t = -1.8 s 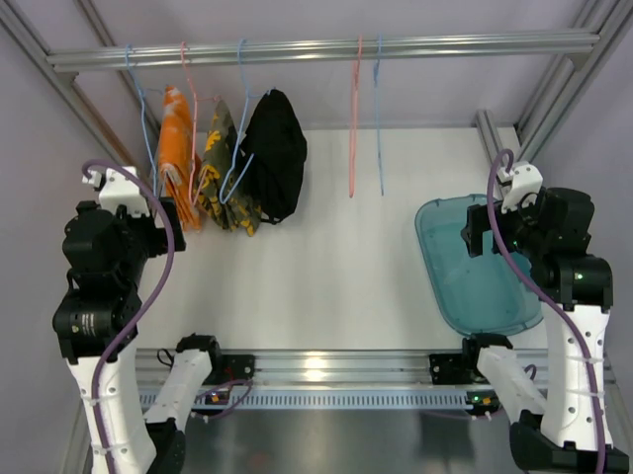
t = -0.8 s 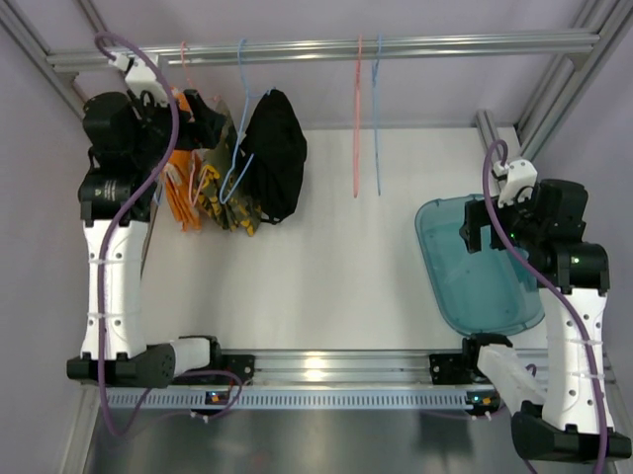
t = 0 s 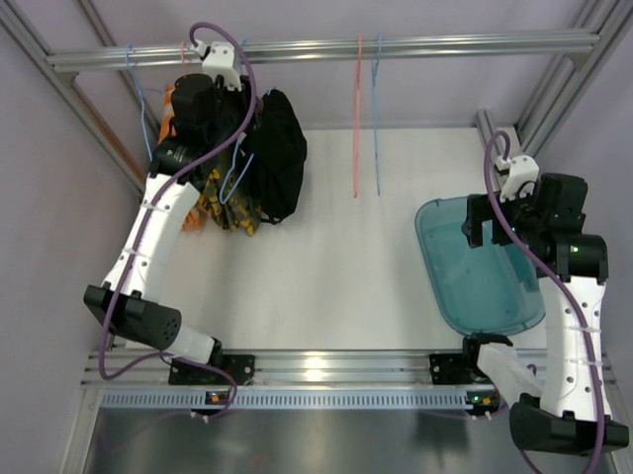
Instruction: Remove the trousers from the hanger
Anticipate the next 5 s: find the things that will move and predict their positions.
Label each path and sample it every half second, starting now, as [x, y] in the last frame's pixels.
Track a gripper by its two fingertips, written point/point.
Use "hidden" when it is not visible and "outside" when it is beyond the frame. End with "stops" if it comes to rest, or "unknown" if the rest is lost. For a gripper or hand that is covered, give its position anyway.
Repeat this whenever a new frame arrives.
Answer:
black trousers: [273, 158] [279, 153] [291, 129] [289, 163] [285, 181] [280, 183] [281, 175] [285, 168] [288, 174] [290, 172] [315, 163]
blue wire hanger: [244, 130] [245, 127] [245, 113] [233, 147] [227, 164] [225, 163] [225, 154] [226, 149] [229, 157] [232, 180] [234, 201]
robot's left gripper: [242, 100]/[260, 102] [253, 93]/[254, 93] [255, 74]/[256, 74] [240, 108]/[241, 108] [235, 146]/[236, 147] [228, 129]/[228, 129] [226, 115]/[226, 115] [226, 112]/[227, 112] [227, 120]/[227, 120] [233, 146]/[234, 145] [239, 172]/[240, 172]
robot's right gripper: [463, 228]/[502, 220] [464, 228]/[503, 220] [464, 228]/[503, 220] [460, 218]/[501, 201] [395, 201]/[421, 172] [301, 215]/[322, 176] [262, 219]/[292, 188] [264, 201]/[293, 179] [291, 176]/[291, 175] [302, 159]/[302, 158] [317, 110]/[318, 110]

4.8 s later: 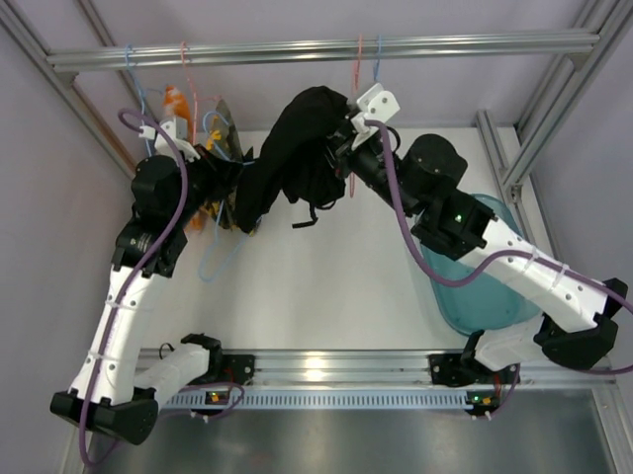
black trousers: [294, 155] [358, 178] [446, 208] [532, 244] [530, 261] [496, 258] [479, 248] [478, 244] stops
blue wire hanger: [232, 199] [237, 205] [241, 207] [244, 201] [245, 190] [241, 182] [242, 176] [265, 144] [291, 116] [312, 112] [327, 116]
robot's left gripper: [238, 165]/[239, 165] [240, 180]/[241, 180] [247, 181]/[247, 181] [257, 174]/[258, 174] [253, 162]/[253, 162] [246, 152]/[247, 152] [250, 148]/[251, 148] [279, 117]/[279, 117] [300, 83]/[301, 83] [322, 84]/[323, 84] [337, 89]/[338, 90]
robot's right gripper: [311, 125]/[312, 125] [363, 117]/[363, 117] [474, 178]/[474, 178] [576, 233]/[576, 233] [574, 247]/[575, 247] [527, 228]/[527, 228] [476, 214]/[479, 215] [453, 200]/[486, 209] [460, 196]/[495, 204] stops

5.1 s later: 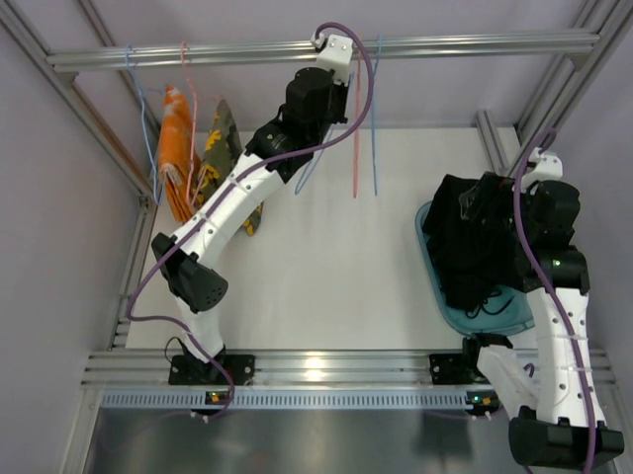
blue wire hanger: [328, 117] [336, 117] [347, 118] stops
yellow and green camouflage trousers: [229, 176] [229, 176] [229, 176] [229, 176] [229, 176] [229, 176] [229, 175] [237, 169] [241, 162] [241, 165] [255, 191]
pink wire hanger: [200, 131] [200, 131] [200, 131] [200, 131] [200, 131] [200, 131] [198, 130] [200, 126] [201, 125] [198, 137] [203, 172]
robot's left gripper: [338, 90]/[339, 90] [317, 101]/[342, 110] [218, 99]/[254, 102] [149, 136]/[185, 128] [178, 117]/[207, 113] [181, 102]/[202, 99] [189, 103]/[204, 100] [201, 98]/[202, 98] [197, 82]/[198, 82] [198, 107]/[198, 107] [198, 138]/[199, 138]
robot's right gripper: [462, 196]/[498, 204] [461, 197]/[497, 204] [456, 197]/[491, 203] [450, 198]/[483, 204] [449, 198]/[483, 203] [450, 198]/[483, 203] [450, 198]/[484, 203] [451, 197]/[484, 203] [451, 197]/[484, 203] [449, 195]/[482, 199] [422, 200]/[451, 189]

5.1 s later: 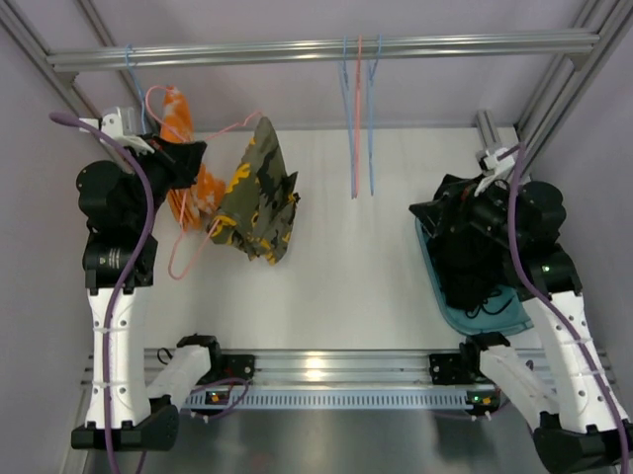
yellow and green camouflage trousers: [257, 196] [260, 217] [252, 211] [244, 206] [254, 207] [249, 198] [258, 193] [265, 193] [267, 197] [270, 198] [266, 203]
pink wire hanger: [204, 178] [209, 193] [205, 191] [202, 189] [203, 189] [200, 183] [204, 179] [208, 180] [211, 183] [213, 184] [218, 198]
robot's left gripper: [200, 141]/[200, 141] [205, 157]/[205, 157] [200, 152]/[200, 152] [195, 150]/[196, 150] [194, 150]/[194, 150] [192, 145]/[192, 145] [192, 142]/[193, 142] [195, 144]/[196, 144] [201, 149]/[201, 149] [202, 150]/[202, 150] [211, 163]/[211, 163]
robot's right gripper: [410, 205]/[438, 190] [326, 230]/[349, 197] [245, 232]/[273, 198] [231, 225]/[261, 194] [239, 254]/[265, 220] [230, 227]/[262, 198] [256, 209]/[275, 193] [267, 203]/[268, 202] [272, 197]/[273, 196] [276, 189]/[276, 189] [268, 160]/[268, 159]

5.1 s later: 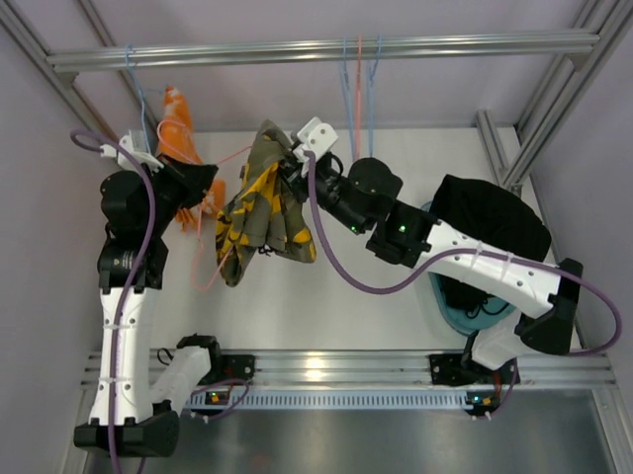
yellow and green camouflage trousers: [265, 204] [283, 194] [357, 207] [443, 225] [518, 250] [552, 266] [493, 261] [482, 245] stops
pink wire hanger: [220, 201] [229, 223] [238, 226] [238, 224] [239, 221] [239, 221] [240, 222] [232, 223] [226, 173] [253, 125] [277, 117]
robot's left gripper: [213, 167]/[213, 167] [230, 199]/[230, 199] [235, 201]/[235, 201] [235, 200]/[235, 200] [238, 195]/[238, 195] [237, 195]/[237, 195] [240, 196]/[240, 196] [235, 196]/[235, 196] [230, 146]/[230, 146] [260, 98]/[260, 98] [283, 88]/[283, 88]
robot's right gripper: [270, 157]/[270, 156] [292, 145]/[293, 144] [364, 202]/[364, 201] [462, 204]/[463, 203] [585, 194]/[586, 194] [622, 223]/[623, 224] [555, 211]/[556, 211] [494, 190]/[505, 192] [477, 173]/[515, 184] [495, 159]/[537, 173] [494, 158]/[535, 172]

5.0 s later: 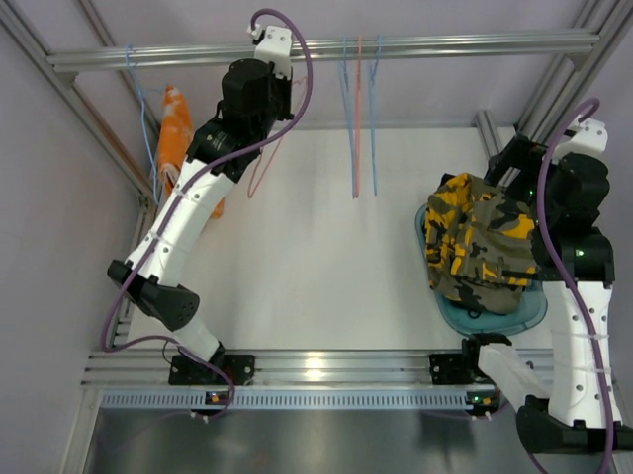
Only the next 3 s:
pink wire hanger: [279, 117] [290, 112] [302, 113] [323, 116] stops
robot's left gripper: [283, 87]/[283, 88] [293, 85]/[294, 85] [307, 87]/[307, 87] [309, 90]/[329, 98] [264, 111]/[306, 128] [216, 173]/[254, 183] [204, 215]/[242, 220]
robot's right gripper: [494, 158]/[535, 172] [493, 159]/[535, 173] [492, 164]/[534, 178] [492, 167]/[534, 180] [487, 172]/[529, 184] [452, 202]/[490, 196] [437, 242]/[470, 227]

